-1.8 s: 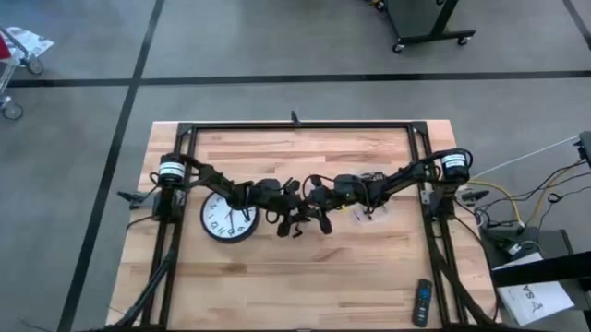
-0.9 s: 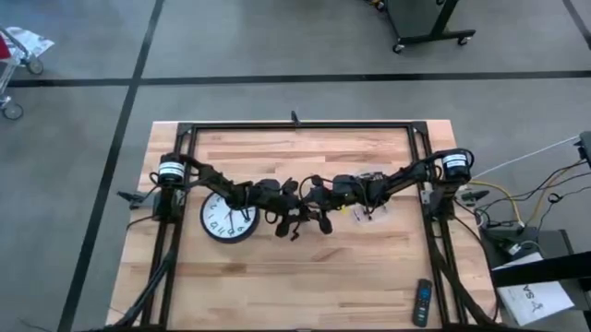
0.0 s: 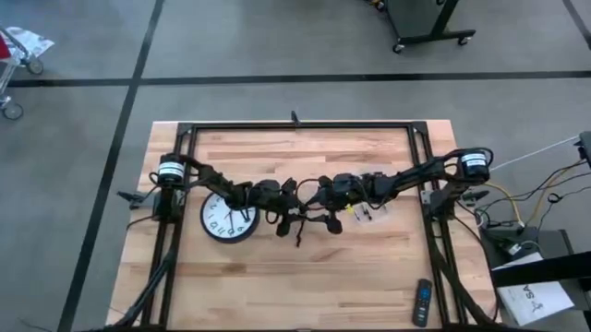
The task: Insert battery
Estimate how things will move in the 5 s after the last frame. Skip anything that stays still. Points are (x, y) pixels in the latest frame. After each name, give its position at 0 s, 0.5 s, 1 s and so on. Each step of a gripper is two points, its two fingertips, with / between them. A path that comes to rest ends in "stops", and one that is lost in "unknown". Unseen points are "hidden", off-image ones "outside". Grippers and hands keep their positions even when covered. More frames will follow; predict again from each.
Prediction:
black flashlight with wrist strap: (300, 216) (299, 218) (298, 221) (295, 225) (293, 229) (292, 230) (289, 231) stops
left gripper: (298, 219)/(299, 211) (297, 222)/(299, 214) (295, 225)/(298, 217) (293, 229)/(297, 221) (290, 232)/(295, 225) (288, 232)/(294, 226) (286, 234)/(291, 227) stops
right gripper: (308, 219)/(305, 206) (308, 221)/(304, 206) (308, 223)/(302, 207) (305, 227)/(299, 212) (301, 232)/(296, 216) (299, 233)/(294, 217) (298, 233)/(294, 219) (295, 234)/(291, 220) (291, 235)/(286, 222) stops

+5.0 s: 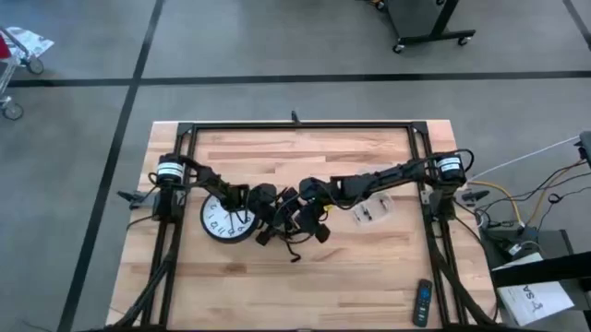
right gripper: (287, 235)/(282, 224) (287, 234)/(283, 226) (287, 233)/(284, 227) (287, 233)/(284, 227) (290, 231)/(286, 224) stops

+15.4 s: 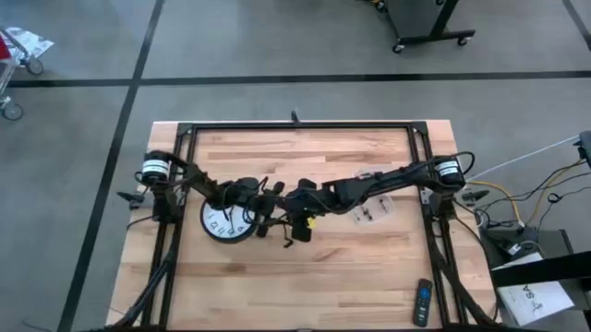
black flashlight with wrist strap: (286, 219) (287, 217) (289, 214) (290, 213) (289, 218) (287, 215) (288, 213) (288, 212) (289, 207) (288, 198) (287, 200)
left gripper: (283, 222)/(285, 215) (284, 221)/(287, 213) (287, 217)/(288, 209) (289, 216)/(288, 208) (286, 221)/(288, 214) (283, 218)/(286, 210) (284, 217)/(288, 209) (285, 216)/(288, 208) (286, 209)/(289, 202) (286, 201)/(286, 194) (284, 203)/(285, 195)
right gripper: (287, 222)/(287, 215) (287, 221)/(288, 214) (288, 217)/(292, 211) (288, 216)/(293, 210) (289, 219)/(292, 213) (288, 219)/(290, 211) (289, 217)/(291, 210) (289, 216)/(291, 209) (289, 210)/(293, 204) (287, 202)/(292, 196) (287, 203)/(290, 197)

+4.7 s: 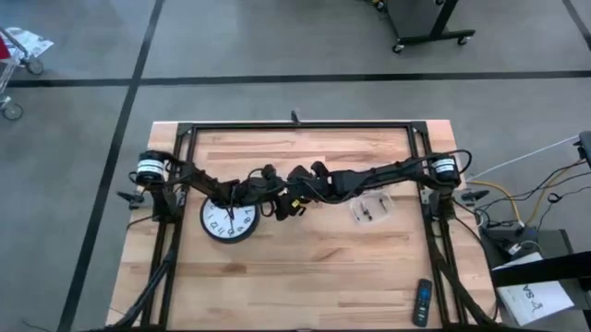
black flashlight with wrist strap: (288, 196) (286, 202) (284, 207) (282, 206) (281, 203) (280, 202) (281, 201) (280, 203) (278, 204) (277, 203) (278, 200)
left gripper: (286, 198)/(285, 191) (283, 206)/(284, 198) (280, 211)/(283, 203) (277, 209)/(281, 200) (275, 206)/(279, 197) (275, 205)/(277, 195) (277, 206)/(276, 194) (275, 209)/(277, 195) (273, 210)/(277, 196) (272, 207)/(276, 195) (274, 203)/(276, 191)
right gripper: (287, 199)/(292, 194) (286, 206)/(289, 199) (285, 211)/(287, 204) (284, 210)/(285, 202) (282, 207)/(284, 200) (281, 205)/(284, 198) (281, 204)/(285, 198) (281, 206)/(284, 200) (280, 208)/(283, 201) (280, 207)/(282, 200) (280, 203)/(283, 196)

